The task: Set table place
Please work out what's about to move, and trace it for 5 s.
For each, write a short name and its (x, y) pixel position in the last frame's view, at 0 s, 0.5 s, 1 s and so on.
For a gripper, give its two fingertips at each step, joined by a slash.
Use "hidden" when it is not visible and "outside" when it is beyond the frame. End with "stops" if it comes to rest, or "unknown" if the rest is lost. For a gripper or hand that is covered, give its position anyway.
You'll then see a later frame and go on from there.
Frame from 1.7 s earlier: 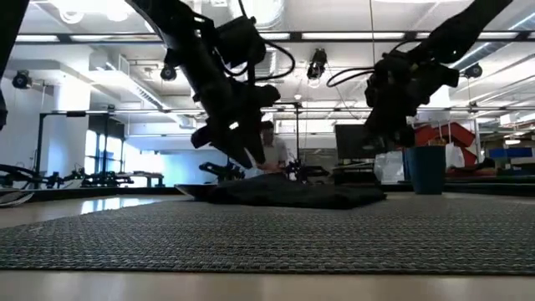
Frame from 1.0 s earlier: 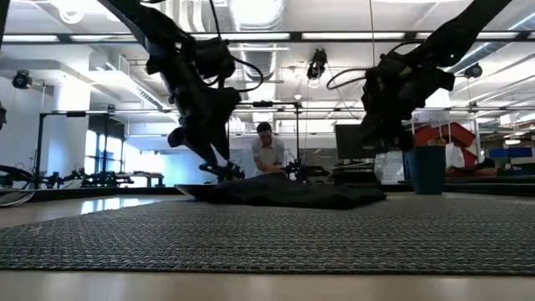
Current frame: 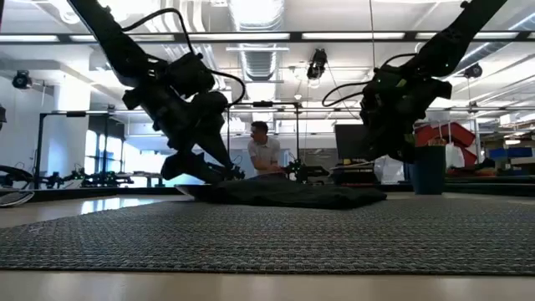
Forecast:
black cloth napkin: (293, 193) (295, 192) (290, 190) (275, 187) (254, 182) (244, 181) (244, 184) (250, 190) (252, 192) (253, 188) (254, 181)
left gripper: (221, 183)/(232, 169) (230, 178)/(240, 166) (229, 170)/(237, 162) (213, 158)/(218, 154) (201, 147)/(204, 145) (196, 147)/(203, 143) (195, 153)/(206, 148) (203, 137)/(215, 127) (205, 122)/(215, 109) (213, 123)/(222, 111) (229, 136)/(237, 125)
right gripper: (356, 153)/(369, 160) (355, 152)/(367, 159) (354, 152)/(366, 159) (354, 152)/(366, 159) (351, 152)/(363, 158) (348, 154)/(360, 162) (345, 160)/(357, 169) (329, 171)/(339, 184) (320, 178)/(327, 187) (308, 164)/(312, 169) (290, 139)/(294, 142)

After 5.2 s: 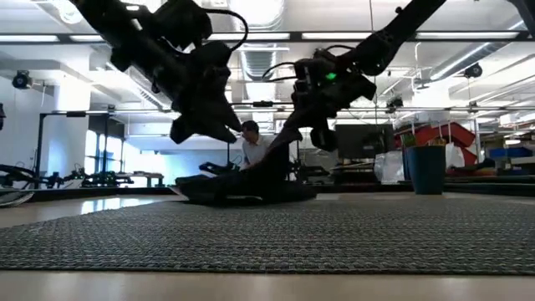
left gripper: (236, 141)/(242, 130) (251, 112)/(269, 105) (286, 139)/(296, 134) (277, 152)/(288, 147) (270, 155)/(279, 152) (260, 149)/(267, 145) (243, 145)/(251, 141) (226, 142)/(236, 137) (219, 146)/(230, 140) (227, 159)/(237, 152) (230, 158)/(240, 150)
right gripper: (283, 129)/(287, 131) (283, 126)/(288, 130) (283, 122)/(287, 125) (282, 121)/(286, 124) (292, 130)/(296, 133) (304, 143)/(309, 149) (300, 135)/(307, 149) (297, 127)/(304, 149) (300, 136)/(308, 161) (309, 166)/(319, 184) (300, 173)/(314, 188)

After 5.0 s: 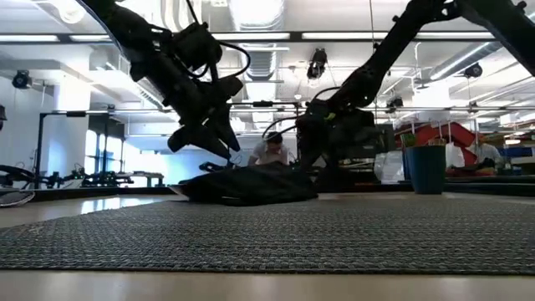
black cloth napkin: (252, 186) (252, 185) (254, 185) (260, 187) (266, 189) (266, 189) (266, 189) (266, 189) (268, 187) (277, 178) (284, 164)
left gripper: (230, 158)/(240, 150) (229, 159)/(238, 150) (228, 159)/(236, 151) (226, 160)/(233, 152) (224, 161)/(230, 153) (225, 160)/(231, 152) (226, 160)/(231, 152) (225, 161)/(230, 153) (218, 159)/(223, 151) (210, 150)/(215, 142) (197, 152)/(202, 146)
right gripper: (299, 173)/(313, 188) (304, 170)/(313, 178) (309, 164)/(315, 170) (314, 154)/(324, 166) (318, 147)/(332, 164) (315, 167)/(326, 181) (309, 172)/(318, 183) (307, 174)/(312, 179) (306, 166)/(310, 170) (301, 140)/(305, 142) (297, 105)/(302, 107)

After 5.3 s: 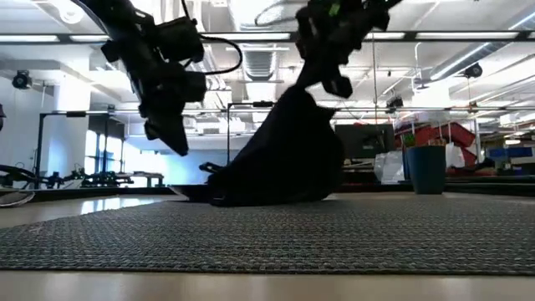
black cloth napkin: (286, 157) (322, 102) (308, 90) (277, 75) (111, 73) (251, 199) (316, 202) (355, 198) (364, 199) (374, 192) (379, 179)
left gripper: (183, 156)/(188, 150) (177, 114)/(183, 106) (155, 116)/(162, 108) (136, 129)/(146, 119) (138, 127)/(148, 117) (161, 125)/(169, 115) (208, 147)/(214, 139) (249, 150)/(254, 144) (281, 144)/(286, 137) (305, 137)/(323, 121) (321, 124)/(351, 95)
right gripper: (296, 86)/(301, 89) (313, 4)/(318, 7) outside outside outside (361, 137)/(368, 139) (397, 155)/(403, 157) (413, 157)/(420, 159) (423, 161)/(429, 162) (408, 144)/(414, 146) (386, 107)/(392, 110)

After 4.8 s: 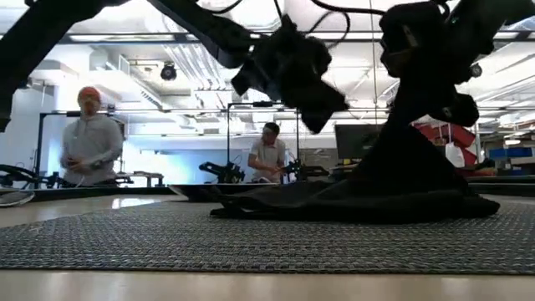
black cloth napkin: (380, 186) (378, 169) (372, 161) (366, 153) (364, 151) (363, 154) (361, 156) (361, 157) (359, 158) (358, 151) (362, 144)
left gripper: (316, 133)/(348, 107) (328, 110)/(356, 77) (336, 112)/(362, 80) (343, 108)/(365, 79) (348, 103)/(361, 84) (352, 101)/(359, 91) (353, 99)/(358, 92) (352, 100)/(357, 93) (351, 98)/(356, 92) (356, 83)/(361, 76) (355, 80)/(360, 72)
right gripper: (390, 125)/(395, 128) (381, 79)/(387, 83) (371, 66)/(377, 70) (361, 53)/(367, 57) (360, 49)/(365, 53) (367, 51)/(375, 61) (373, 51)/(388, 72) (368, 48)/(384, 71) (362, 50)/(378, 72) (354, 66)/(376, 85) (370, 67)/(381, 81)

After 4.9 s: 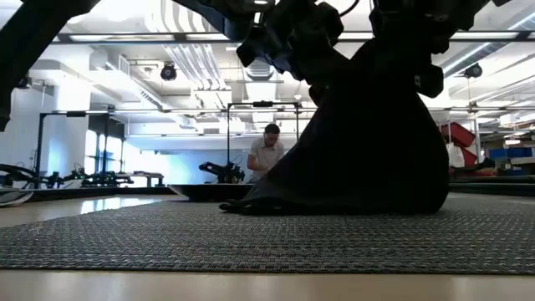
black cloth napkin: (359, 145) (372, 139) (389, 119) (411, 75) (358, 74) (380, 95) (446, 164) (438, 133) (425, 50) (407, 82) (458, 79)
left gripper: (358, 79)/(363, 72) (344, 84)/(351, 72) (298, 106)/(331, 84) (270, 123)/(288, 115) (233, 144)/(240, 125) (208, 140)/(213, 135) (231, 138)/(238, 133) (242, 138)/(255, 132) (194, 160)/(217, 152) (195, 155)/(219, 149) (196, 156)/(220, 150)
right gripper: (368, 67)/(380, 84) (378, 67)/(385, 71) (390, 17)/(396, 21) outside outside outside (416, 52)/(424, 54) (411, 55)/(419, 57) outside outside outside

